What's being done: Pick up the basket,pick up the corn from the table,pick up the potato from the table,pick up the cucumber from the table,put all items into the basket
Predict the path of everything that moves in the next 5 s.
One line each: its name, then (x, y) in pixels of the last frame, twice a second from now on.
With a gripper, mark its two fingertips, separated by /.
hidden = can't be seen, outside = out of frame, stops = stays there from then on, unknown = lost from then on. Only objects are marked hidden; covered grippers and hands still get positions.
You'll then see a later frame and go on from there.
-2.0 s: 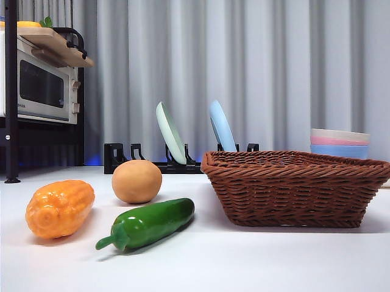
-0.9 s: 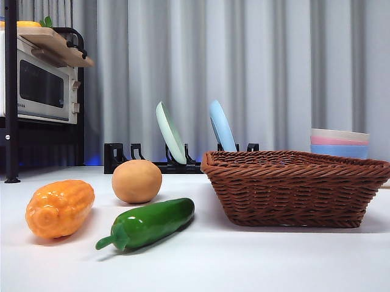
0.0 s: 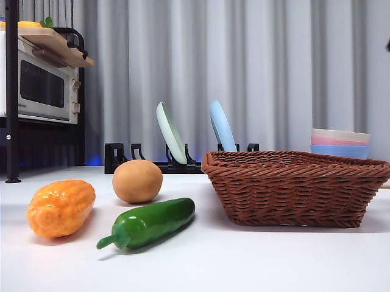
brown wicker basket: (297, 187) (297, 187) (297, 187) (299, 167) (308, 94) (311, 71) (308, 73) (263, 93) (242, 94) (241, 94) (257, 94)
tan potato: (137, 181) (137, 181) (137, 181) (137, 181) (137, 181) (137, 181) (134, 98) (173, 11) (223, 62) (230, 76) (244, 80)
left gripper: outside (7, 38)/(32, 16) (1, 44)/(39, 10) (17, 54)/(55, 23) (81, 97)/(123, 74) (109, 157)/(152, 153) (114, 98)/(159, 98) (152, 13)/(196, 10) (195, 71)/(252, 62) outside outside
right gripper: (388, 49)/(389, 66) (345, 74)/(378, 92) (323, 131)/(360, 146) (325, 151)/(343, 154) (338, 72)/(346, 75) (344, 45)/(353, 49) (340, 48)/(348, 51) (289, 72)/(298, 75) (269, 72)/(278, 75) (268, 71)/(277, 74) (281, 73)/(290, 77)

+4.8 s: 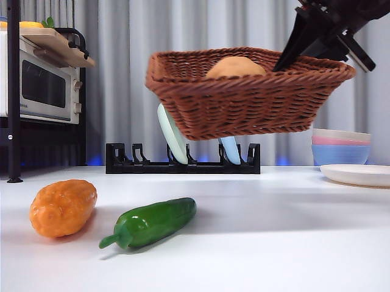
brown wicker basket: (249, 93) (266, 95) (267, 96) (268, 97) (262, 97) (242, 95) (244, 96) (261, 92) (283, 94) (286, 94) (293, 94)
tan potato: (236, 78) (253, 83) (254, 84) (255, 85) (249, 83) (231, 79) (243, 81) (276, 82) (295, 85) (298, 85) (305, 86)
orange toy corn: (61, 209) (61, 209) (56, 209) (52, 209) hidden (174, 22) (199, 83) (221, 90) (244, 93) (248, 93) (255, 94)
green pepper-shaped vegetable: (151, 224) (151, 224) (151, 224) (151, 224) (151, 224) (151, 224) (151, 224) (151, 224) (151, 224) (155, 225) (117, 175)
left gripper: outside (12, 18)/(51, 24) (22, 124)/(72, 133) (29, 207)/(88, 218) outside outside (179, 68)/(219, 55) outside (127, 111)/(196, 83) (153, 200)/(198, 208) (117, 171)/(140, 177)
right gripper: (273, 72)/(282, 75) (291, 75)/(299, 78) (291, 76)/(300, 80) (292, 77)/(300, 80) (286, 76)/(294, 79) (267, 72)/(276, 76) (270, 73)/(279, 76) (290, 69)/(299, 72) (312, 71)/(321, 74) (316, 71)/(324, 75) (323, 72)/(331, 75)

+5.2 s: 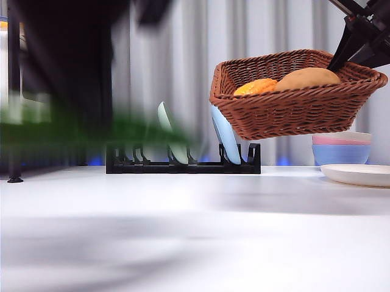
brown wicker basket: (296, 94) (265, 93) (237, 96) (234, 118) (223, 184) (224, 188) stops
tan potato: (308, 87) (279, 81) (254, 80) (251, 101) (240, 169) (241, 174) stops
orange toy corn: (258, 95) (223, 90) (194, 88) (194, 110) (180, 178) stops
green pepper-shaped vegetable: (82, 133) hidden (215, 46) (218, 89) (208, 171) hidden hidden hidden hidden hidden hidden
left gripper: (76, 134)/(99, 139) outside (200, 20)/(227, 14) (186, 12)/(222, 0) outside outside outside outside outside outside outside
right gripper: (325, 72)/(334, 75) (296, 69)/(305, 72) (271, 68)/(280, 71) (270, 88)/(279, 92) (264, 148)/(280, 155) (264, 108)/(317, 132) outside outside outside outside outside

